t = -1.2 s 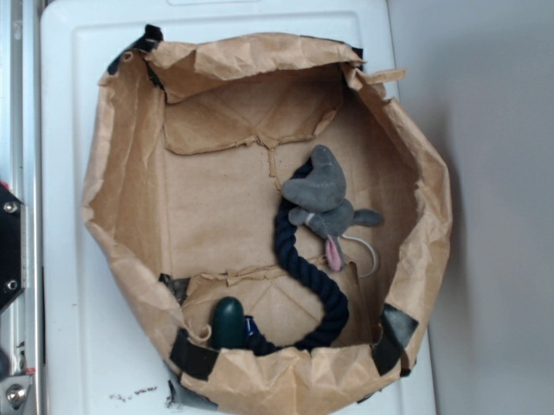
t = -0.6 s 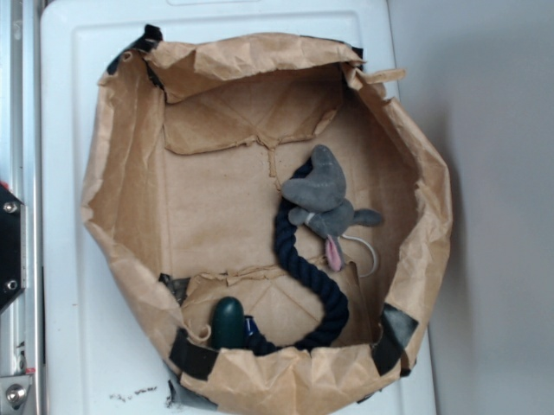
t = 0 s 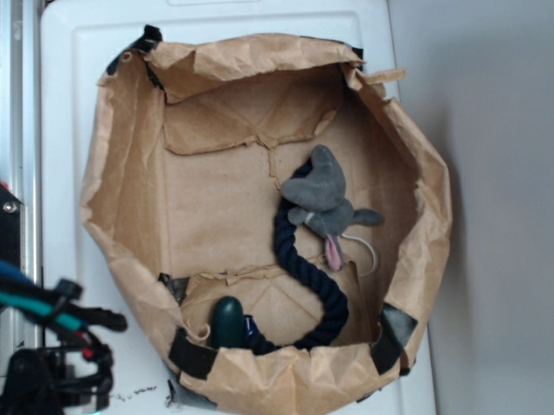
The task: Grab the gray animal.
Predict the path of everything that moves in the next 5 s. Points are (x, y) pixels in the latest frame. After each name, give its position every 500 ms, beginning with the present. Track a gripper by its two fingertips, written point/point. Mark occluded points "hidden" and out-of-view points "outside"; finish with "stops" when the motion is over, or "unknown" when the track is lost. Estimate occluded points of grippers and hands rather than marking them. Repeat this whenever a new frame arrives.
black robot gripper: outside outside outside (121, 346)/(126, 268) (195, 316)/(199, 242) (245, 265)/(257, 195) (255, 253)/(268, 184) (261, 219)/(275, 147) (274, 177)/(288, 104) (265, 204)/(291, 139) (271, 226)/(306, 168)

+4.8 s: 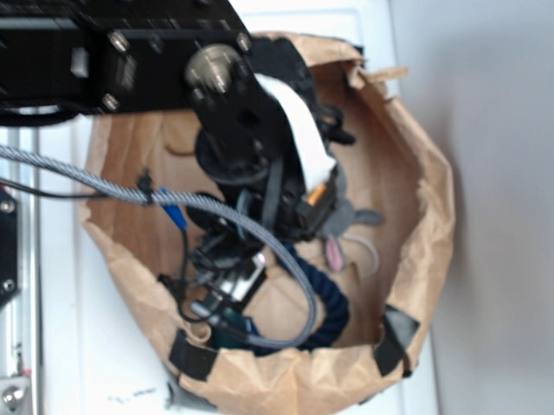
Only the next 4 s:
gray plush animal: (325, 203) (325, 203) (325, 203) (325, 203) (325, 203) hidden hidden (267, 252) (244, 235)
black robot gripper: (260, 220)/(293, 160) (289, 235)/(326, 179) (279, 229)/(319, 175) (280, 218)/(310, 166) (315, 228)/(336, 173) (330, 229)/(346, 182) (333, 218)/(342, 195) (274, 237)/(287, 214) (244, 216)/(260, 192)

